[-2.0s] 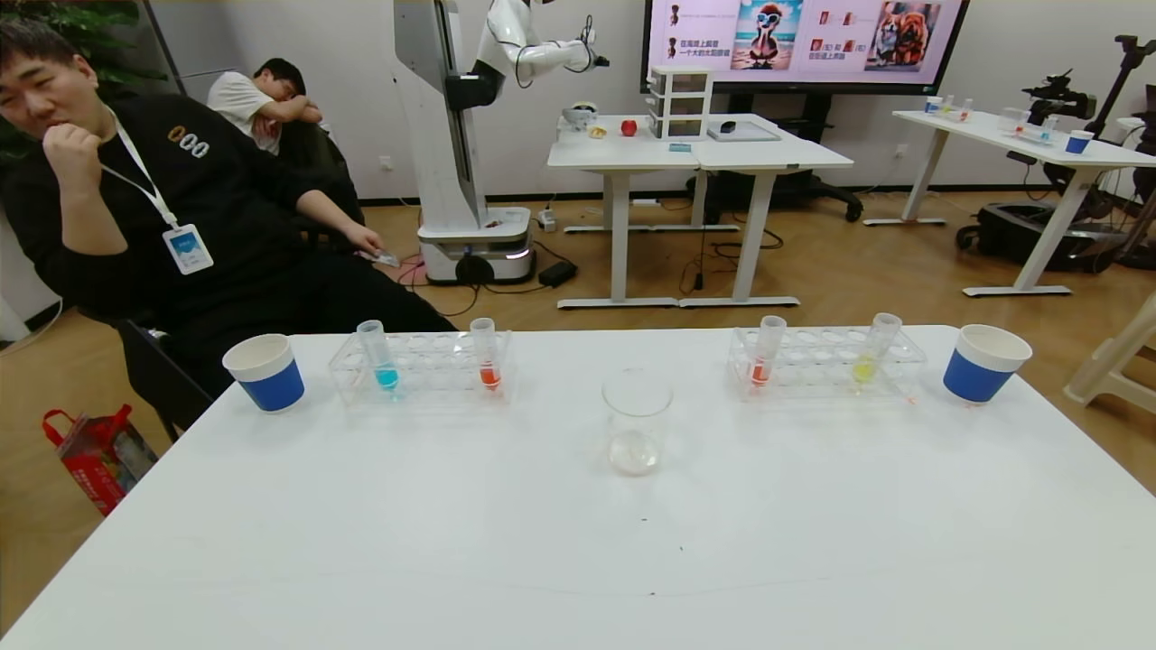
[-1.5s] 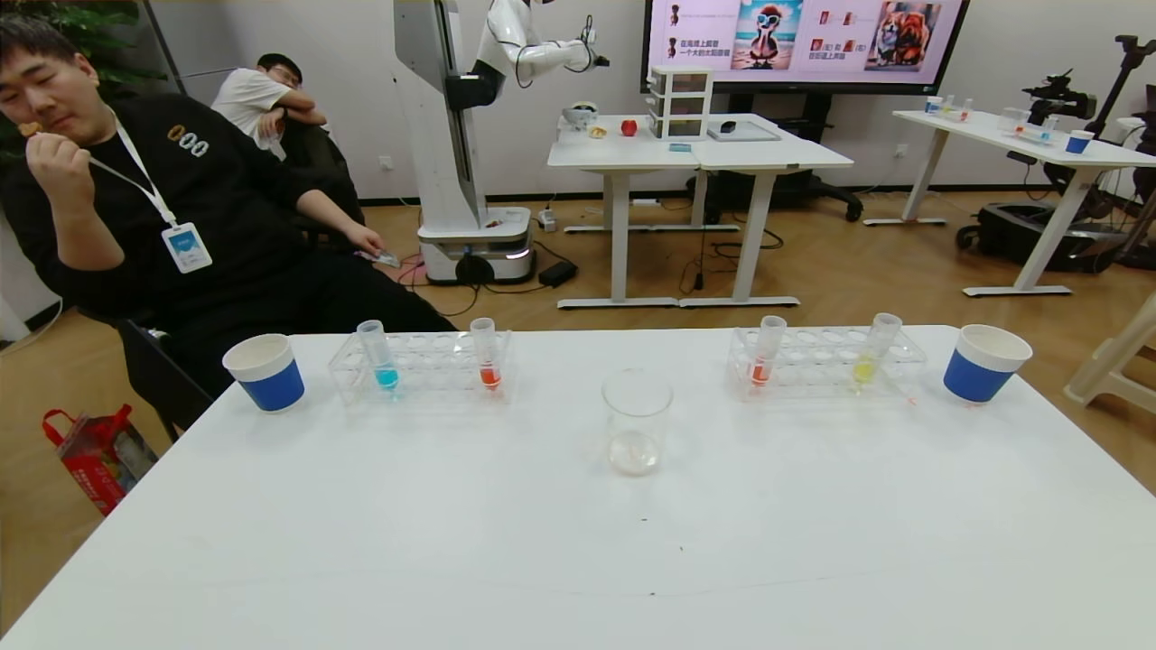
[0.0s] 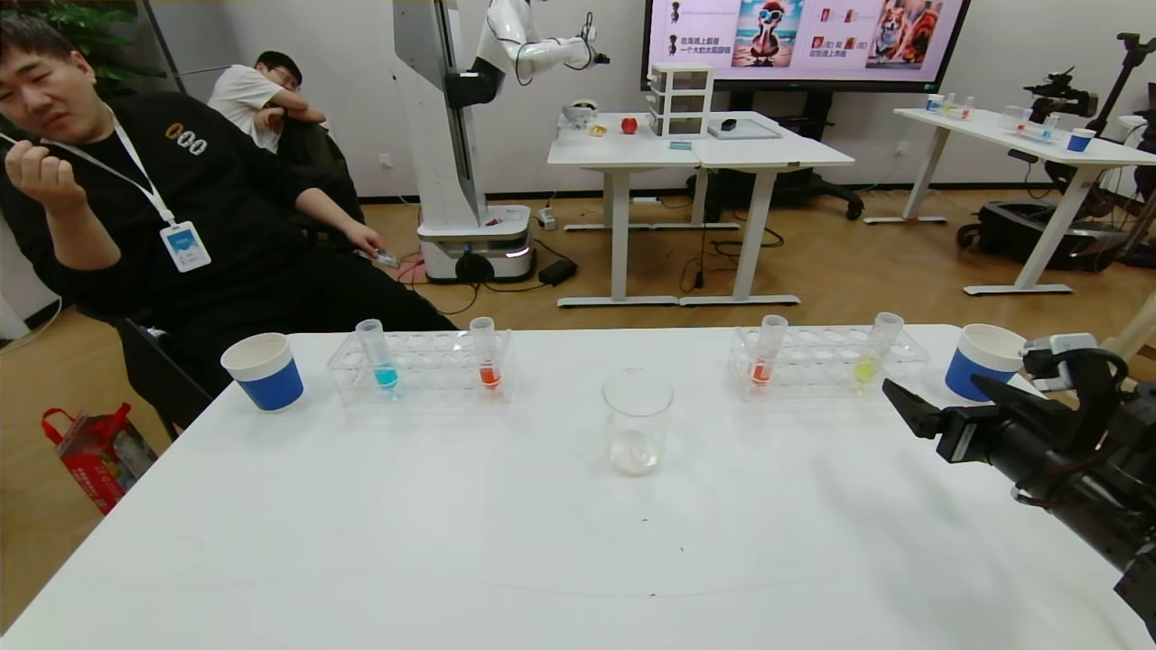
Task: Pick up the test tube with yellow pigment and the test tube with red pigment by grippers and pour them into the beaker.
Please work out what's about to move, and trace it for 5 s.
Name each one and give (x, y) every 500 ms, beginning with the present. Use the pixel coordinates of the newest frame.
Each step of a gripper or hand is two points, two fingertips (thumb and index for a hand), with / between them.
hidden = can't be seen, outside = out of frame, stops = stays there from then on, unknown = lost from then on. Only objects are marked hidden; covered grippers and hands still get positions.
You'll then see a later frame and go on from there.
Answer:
test tube with yellow pigment: (876, 350) (876, 350) (876, 350) (876, 350) (881, 341) (888, 329) (914, 292) (878, 276) (771, 291) (677, 308) (678, 305)
hand on the left: (13, 150)/(16, 168) (26, 160)/(28, 178) (72, 183)/(73, 199) (126, 210)/(127, 223) (159, 237)/(168, 246) (186, 264)/(207, 269) (182, 262)/(204, 265) (208, 267)/(219, 274) (214, 272)/(227, 278) (218, 276)/(232, 282) (212, 274)/(209, 288)
hand on the right: (367, 247)/(383, 253) (361, 241)/(378, 244) (337, 252)/(352, 257) (309, 266)/(319, 276) (284, 264)/(288, 277) (260, 259)/(257, 273) (237, 255)/(237, 267) (257, 266)/(257, 281) (247, 266)/(245, 282) (237, 265)/(233, 282) (240, 264)/(235, 280)
robot's right gripper: (893, 377)/(973, 375) (867, 330)/(941, 329) (838, 315)/(904, 314) (840, 316)/(906, 316) (869, 311)/(890, 311) (882, 294)/(901, 294) (905, 251)/(926, 251) (867, 232)/(887, 231) (716, 238)/(736, 228) (639, 286)/(657, 264) (626, 295)/(640, 269)

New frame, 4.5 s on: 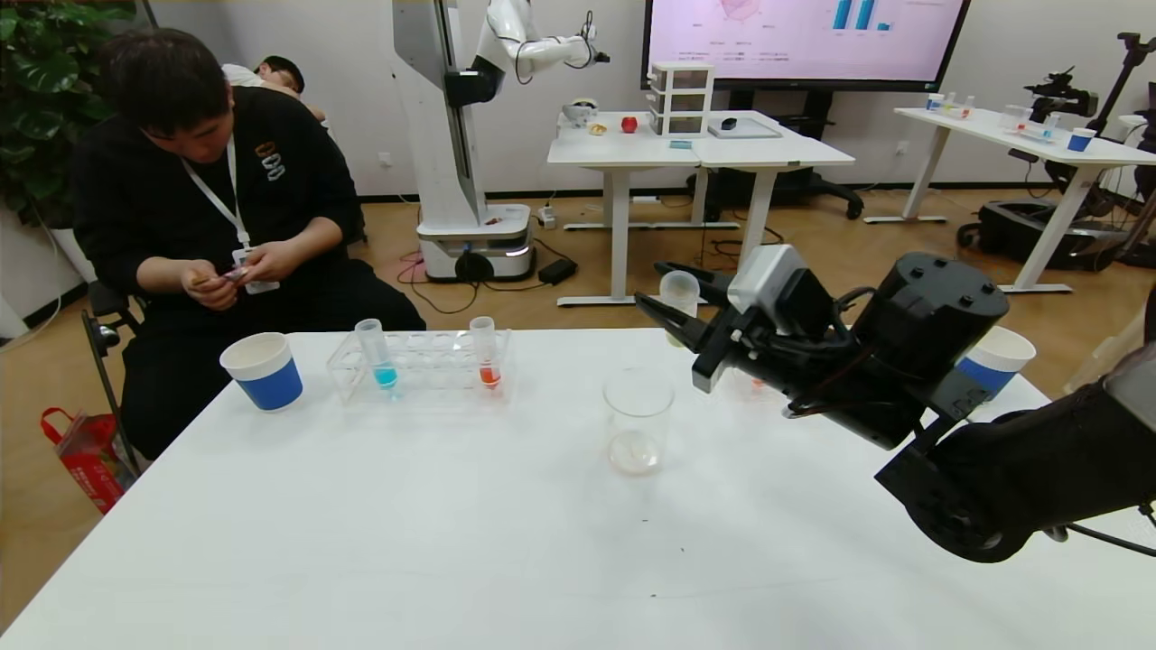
test tube with yellow pigment: (677, 309) (678, 305) (677, 301) (665, 295) (674, 303) (671, 304) (668, 303) (689, 305) (752, 316) (814, 327) (926, 308)
hand on the left: (219, 276)/(233, 282) (213, 274)/(211, 287) (208, 273)/(191, 292) (207, 272)/(188, 288) (188, 258)/(191, 271) (189, 241)/(194, 252) (209, 238)/(208, 251) (204, 251)/(204, 262) (172, 261)/(171, 273) (140, 271)/(138, 284) (80, 332)/(70, 347)
hand on the right: (237, 265)/(233, 282) (240, 264)/(235, 280) (243, 264)/(237, 279) (249, 265)/(240, 283) (238, 264)/(229, 276) (232, 253)/(232, 268) (216, 232)/(223, 245) (222, 243)/(228, 258) (228, 268)/(231, 284) (234, 293)/(234, 311) (256, 314)/(261, 330)
robot's right gripper: (640, 284)/(658, 262) (626, 296)/(640, 270) (633, 292)/(642, 266) (624, 295)/(630, 272) (637, 308)/(640, 287) (634, 313)/(636, 294) (630, 315)/(631, 298) (630, 318)/(630, 301) (672, 282)/(683, 256) (773, 260)/(797, 247) (901, 260)/(924, 258)

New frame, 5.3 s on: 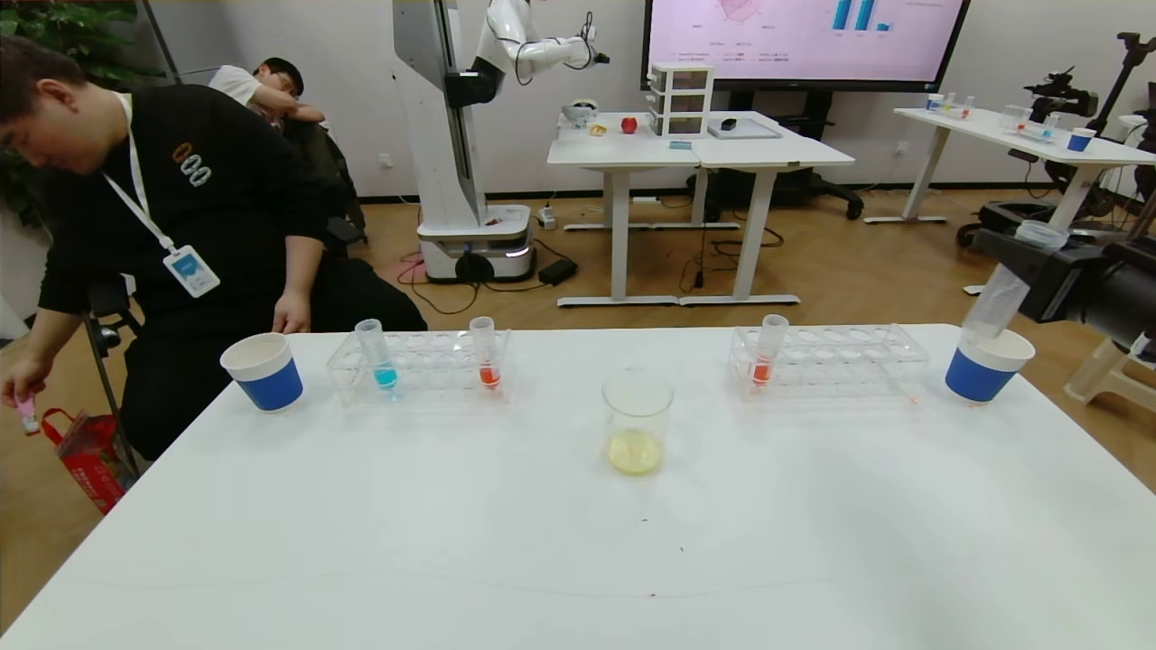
test tube with yellow pigment: (1008, 283) (1079, 278) (1043, 315) (1011, 341) (995, 361) stops
hand on the left: (34, 388)/(18, 404) (94, 400)/(79, 418) (107, 423)/(93, 439) (102, 425)/(83, 443) (99, 424)/(80, 442) (99, 420)/(76, 439) (106, 414)/(89, 432) (103, 390)/(90, 408) (111, 340)/(115, 364) (94, 334)/(96, 362) (129, 331)/(126, 360)
hand on the right: (276, 323)/(287, 336) (264, 325)/(280, 337) (261, 325)/(277, 338) (260, 325)/(276, 338) (260, 325)/(276, 338) (260, 325)/(276, 338) (259, 325)/(275, 338) (257, 327)/(273, 339) (148, 251)/(146, 261) (246, 136)/(245, 129) (275, 106)/(274, 96)
robot's right gripper: (990, 227)/(1013, 226) (1069, 228)/(1092, 229) (1030, 274)/(1051, 275) (1001, 301)/(1021, 302) (974, 297)/(1048, 301) (899, 252)/(974, 252) (932, 193)/(1026, 190) outside outside outside outside

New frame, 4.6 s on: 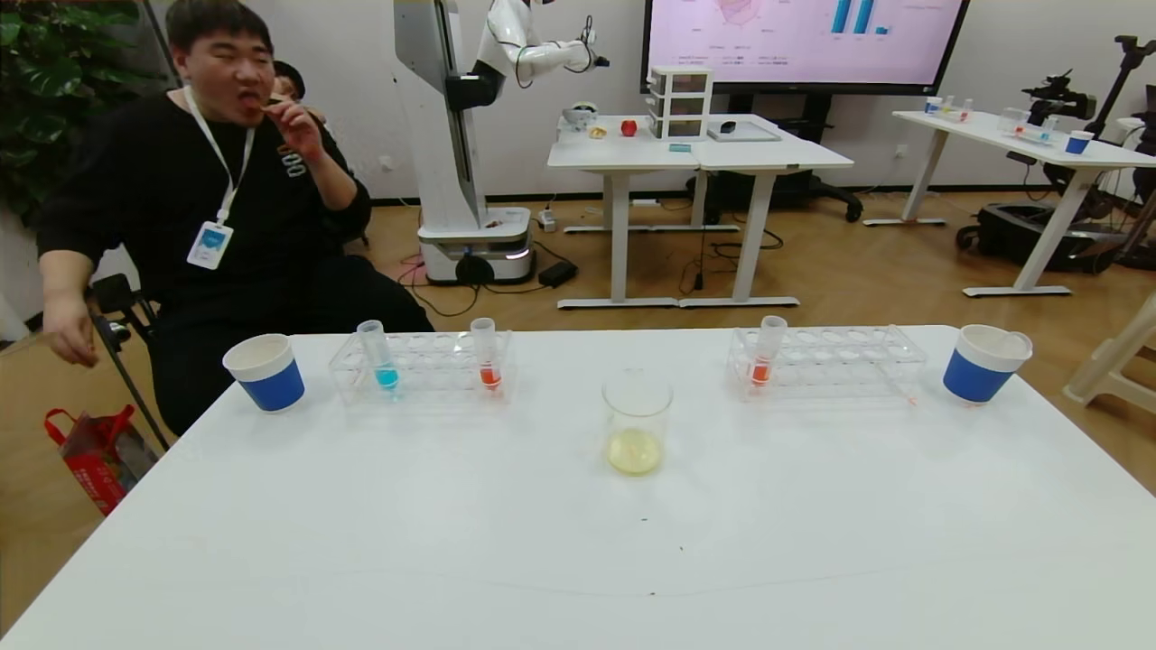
hand on the left: (90, 334)/(90, 363) (139, 331)/(135, 359) (188, 327)/(180, 355) (217, 315)/(209, 342) (212, 309)/(208, 334) (213, 322)/(206, 348) outside outside outside outside (446, 271)/(452, 283)
hand on the right: (273, 112)/(273, 101) (275, 104)/(274, 95) (278, 97)/(275, 89) (314, 145)/(318, 140) (378, 220)/(391, 217) (410, 222)/(419, 217) (421, 197)/(430, 195) (431, 187)/(440, 187) (380, 155)/(383, 153) (324, 122)/(322, 117) (276, 94)/(269, 87)
robot's left gripper: outside outside outside outside outside outside/(55, 639) (109, 344)/(232, 356) (328, 326)/(424, 328) (415, 354)/(497, 353) (442, 346)/(517, 346) (450, 328)/(521, 327)

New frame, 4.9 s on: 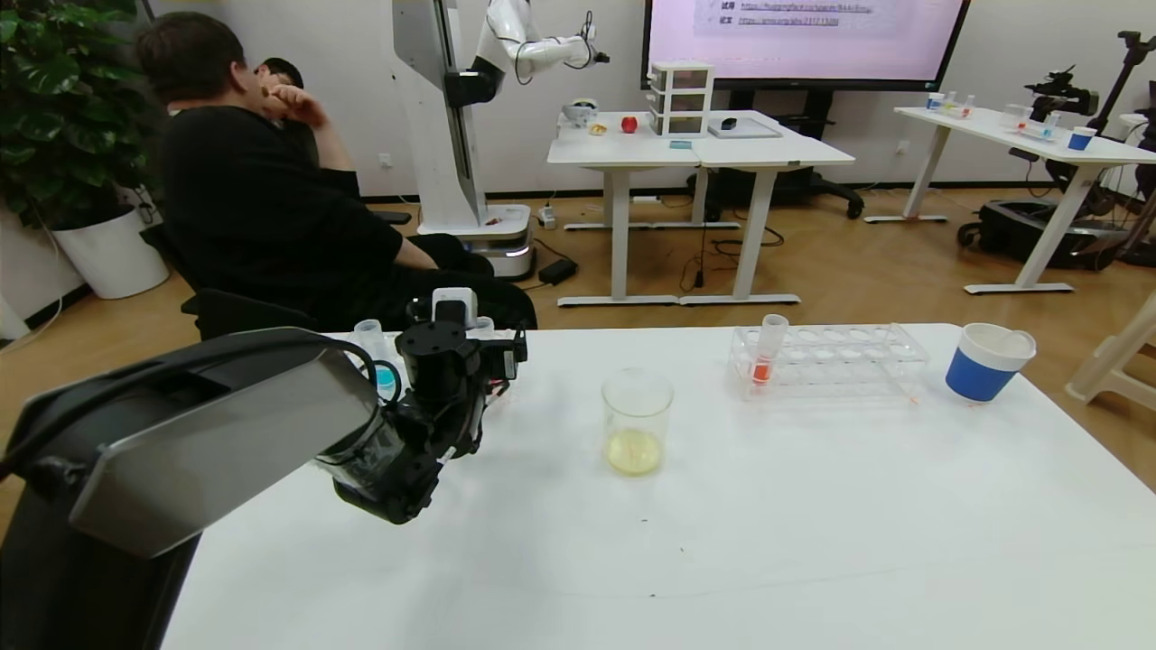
test tube with red pigment: (486, 356) (485, 352) (484, 348) (481, 326) (495, 303) (547, 303) (594, 310) (611, 312) (624, 313) stops
hand on the left: (446, 271)/(452, 283) (446, 271)/(452, 283) (446, 271)/(452, 283) (443, 267)/(448, 282) outside outside outside outside outside (410, 287)/(407, 308) (395, 287)/(398, 308)
hand on the right: (276, 94)/(269, 87) (275, 95)/(267, 88) (273, 95)/(264, 90) (279, 96)/(271, 89) (292, 98)/(287, 88) (290, 101)/(283, 92) (282, 101)/(273, 94) (284, 103)/(274, 95) (303, 108)/(295, 100) (342, 115)/(344, 105) (341, 114)/(345, 103)
robot's left gripper: (450, 328)/(521, 327) (467, 327)/(502, 326) (475, 321)/(494, 320) (474, 291)/(495, 291) (475, 270)/(497, 270) (561, 251)/(581, 259) (616, 281)/(632, 301) (645, 276)/(657, 301) (664, 296)/(670, 322) (667, 309)/(670, 333) (665, 312)/(667, 334)

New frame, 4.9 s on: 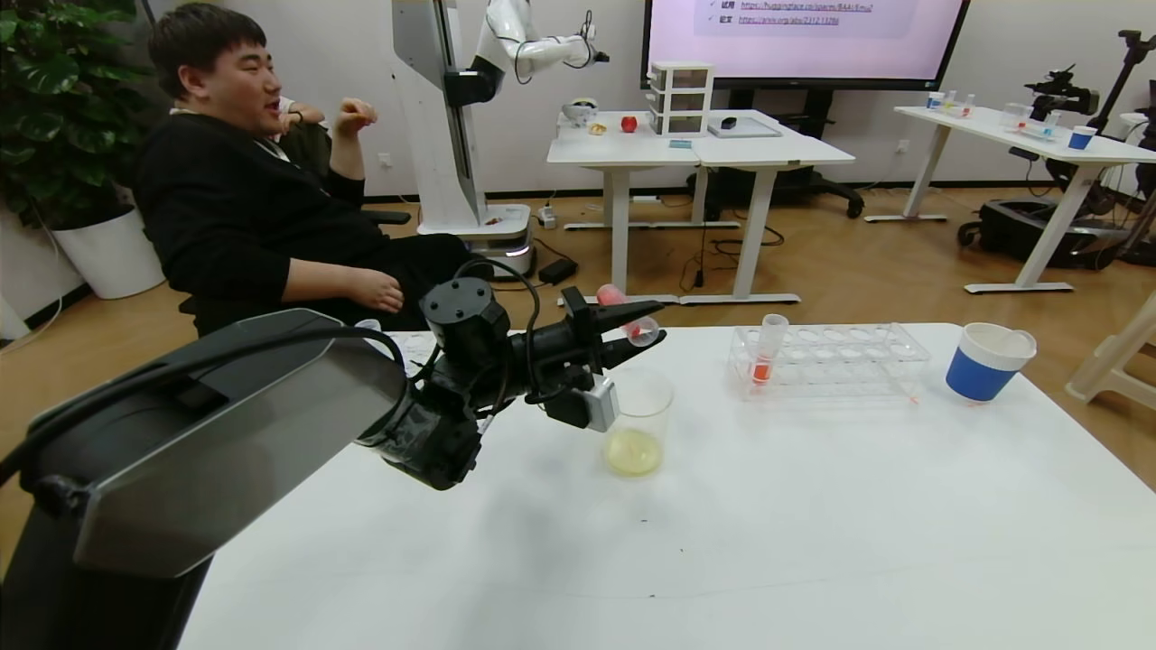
test tube with red pigment: (627, 316) (624, 312) (620, 308) (613, 301) (590, 282) (571, 267) hidden hidden (380, 257) (250, 262) (219, 289)
hand on the left: (397, 287)/(399, 307) (388, 286)/(394, 310) (378, 286)/(389, 313) (366, 281)/(383, 310) (345, 258)/(377, 281) (329, 240)/(373, 259) (353, 251)/(389, 279) (365, 280)/(387, 300) outside (394, 295)/(404, 316) (395, 291)/(401, 311)
hand on the right: (343, 114)/(347, 103) (335, 114)/(338, 104) (326, 114)/(330, 104) (319, 114)/(323, 105) (316, 113)/(321, 104) (316, 113)/(321, 104) (321, 117)/(325, 108) (321, 116)/(325, 105) (317, 111)/(322, 101) (315, 104)/(319, 94) (316, 92)/(321, 76)
robot's left gripper: (666, 309)/(669, 331) (655, 315)/(656, 335) (656, 310)/(656, 328) (659, 311)/(657, 327) (657, 312)/(657, 329) (573, 205)/(593, 218) (525, 240)/(547, 239) (504, 235)/(525, 232) (369, 213)/(391, 210) (216, 228)/(241, 224) (194, 258)/(218, 253)

